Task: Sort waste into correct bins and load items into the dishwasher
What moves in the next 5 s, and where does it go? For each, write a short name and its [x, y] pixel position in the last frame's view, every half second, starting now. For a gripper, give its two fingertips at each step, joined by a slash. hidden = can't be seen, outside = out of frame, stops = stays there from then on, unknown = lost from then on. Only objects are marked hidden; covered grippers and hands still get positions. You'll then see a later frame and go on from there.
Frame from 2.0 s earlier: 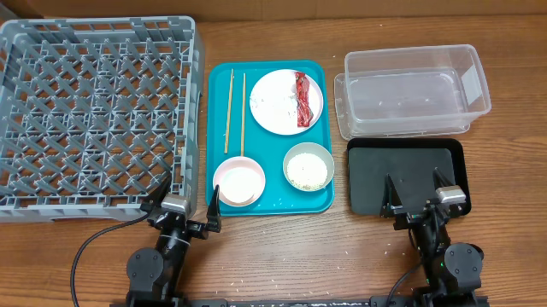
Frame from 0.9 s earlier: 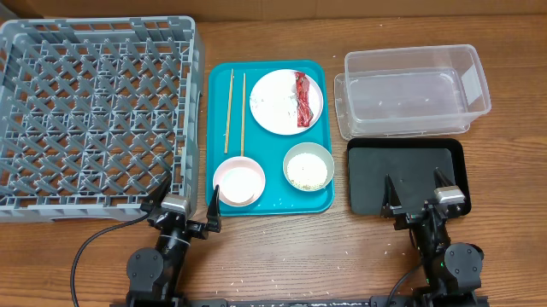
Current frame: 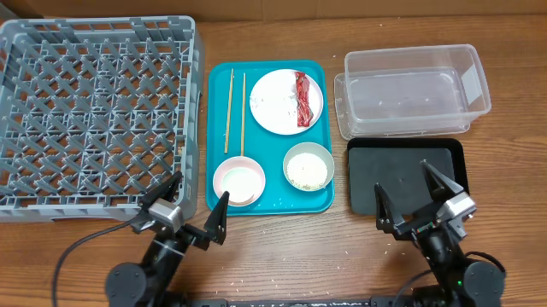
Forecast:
white cup: [238, 184] [238, 184] [238, 184] [238, 184] [238, 184] [238, 184] [238, 184] [258, 171] [264, 161] [268, 154] [262, 158]
robot's left gripper: [181, 172]/[225, 190] [175, 157]/[222, 166] [172, 159]/[219, 158] [121, 165]/[178, 152] [120, 171]/[177, 158] [121, 180]/[178, 166] [122, 185]/[178, 171] [135, 161]/[189, 150] [212, 124]/[235, 130] [234, 131]/[237, 148] [260, 150]/[260, 168]
robot's right gripper: [379, 182]/[419, 162] [382, 168]/[425, 163] [335, 139]/[370, 141] [282, 125]/[315, 120] [262, 161]/[282, 157] [246, 178]/[263, 174] [255, 180]/[255, 180] [274, 170]/[274, 170] [295, 128]/[295, 128] [288, 134]/[288, 134] [277, 136]/[277, 136]

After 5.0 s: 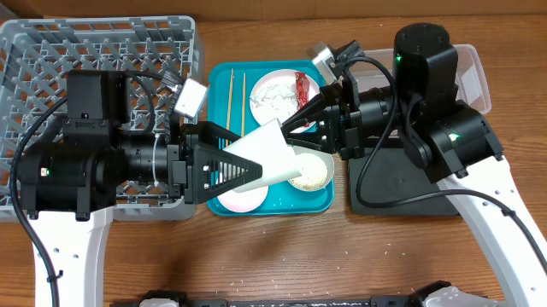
white cup: [262, 158] [232, 147] [174, 140] [125, 179] [128, 179] hidden hidden hidden hidden hidden hidden
red wrapper: [303, 100] [303, 100] [303, 100] [303, 100] [303, 100] [303, 100] [303, 100] hidden [303, 100] [302, 97] [323, 93]
robot's left gripper: [260, 150]/[260, 168] [257, 150]/[263, 162] [155, 150]/[182, 141] [108, 186]/[138, 169] [119, 189]/[144, 171] [120, 176]/[151, 154] [105, 152]/[160, 142] [103, 164]/[161, 155] stops
robot's right gripper: [277, 136]/[277, 136] [276, 136]/[275, 125] [302, 132]/[321, 134] [301, 169]/[334, 169] [302, 170]/[337, 170] [300, 164]/[334, 163] [286, 148]/[321, 144] [281, 106]/[304, 101] [307, 111]/[317, 109] [306, 118]/[306, 118] [334, 82]/[334, 82]

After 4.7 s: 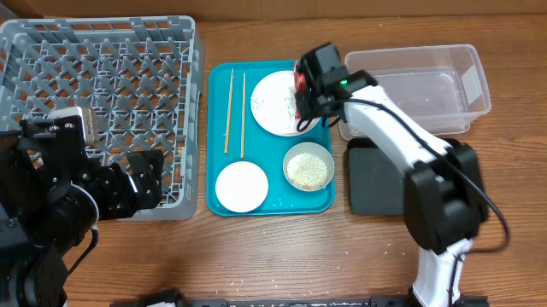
red wrapper: [302, 90] [342, 96] [380, 101] stops
crumpled white napkin: [276, 104] [276, 104] [276, 104] [283, 99] [289, 95] [338, 62] [377, 97] [381, 97] [386, 97] stops
robot's right gripper: [308, 104]/[308, 104] [375, 87]/[377, 87] [324, 94]/[346, 95] [283, 110]/[309, 106] [301, 112]/[301, 112] [368, 70]/[369, 70] [370, 95]/[395, 102] [294, 141]/[320, 139] [286, 166]/[298, 165] [288, 174]/[300, 173] [282, 173]/[293, 172]

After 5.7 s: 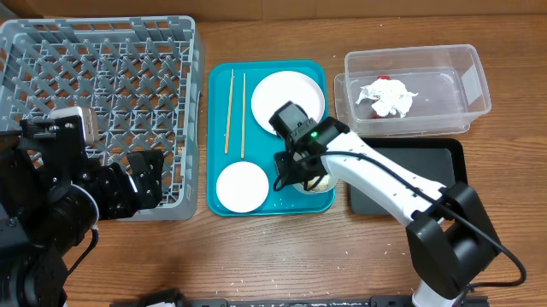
grey bowl: [313, 170] [347, 152] [375, 155] [390, 156] [388, 158] [387, 160] [376, 158] [336, 159] [362, 155] [387, 154] [368, 160]
white rice: [314, 174] [352, 158] [383, 164] [400, 178] [399, 181] stops
robot's right gripper: [290, 175]/[290, 175] [319, 141]/[320, 141] [367, 146]/[367, 146] [391, 144]/[391, 144] [391, 144]/[391, 144] [390, 146]/[390, 146] [375, 151]/[375, 151] [308, 169]/[308, 168] [361, 126]/[361, 126] [387, 152]/[387, 152] [356, 154]/[356, 154]

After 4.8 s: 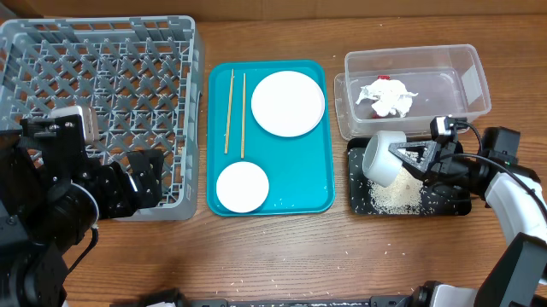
grey bowl: [384, 158] [344, 164] [305, 170] stops
robot's left gripper: [103, 164]/[161, 154] [103, 163]/[161, 154] [103, 162]/[161, 153] [103, 162]/[161, 153] [103, 162]/[161, 153] [103, 162]/[161, 153] [103, 162]/[161, 153] [103, 162]/[161, 153] [103, 162]/[161, 153] [115, 135]/[160, 120] [188, 115]/[233, 109]
robot's right gripper: [387, 149]/[387, 149] [299, 179]/[299, 179] [285, 189]/[310, 178] [278, 165]/[320, 148] [392, 129]/[448, 121] [406, 165]/[459, 159] [394, 182]/[440, 177] [388, 176]/[433, 170] stops

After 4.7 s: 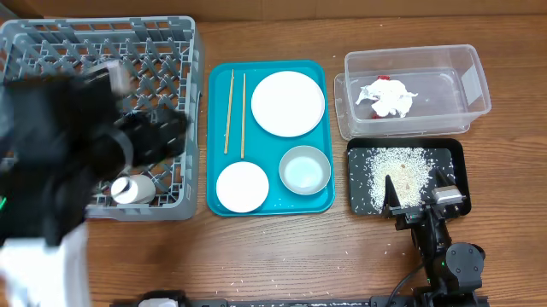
wooden chopstick: [229, 111] [229, 111] [229, 111] [225, 112] hidden hidden [174, 106] [175, 114] hidden hidden [175, 114]
wooden chopstick: [244, 115] [244, 115] [244, 115] [244, 115] [244, 115] [244, 115] [244, 115] [242, 115] [235, 113] [229, 112] [190, 105]
robot's left gripper: [147, 131]/[190, 119] [202, 115]/[231, 111] [220, 132]/[235, 131] [225, 138]/[225, 138] [171, 96]/[171, 96] [163, 108]/[164, 108] [169, 117]/[191, 116] [218, 92]/[237, 91] [233, 126]/[245, 125] [232, 131]/[232, 131] [169, 93]/[169, 93]

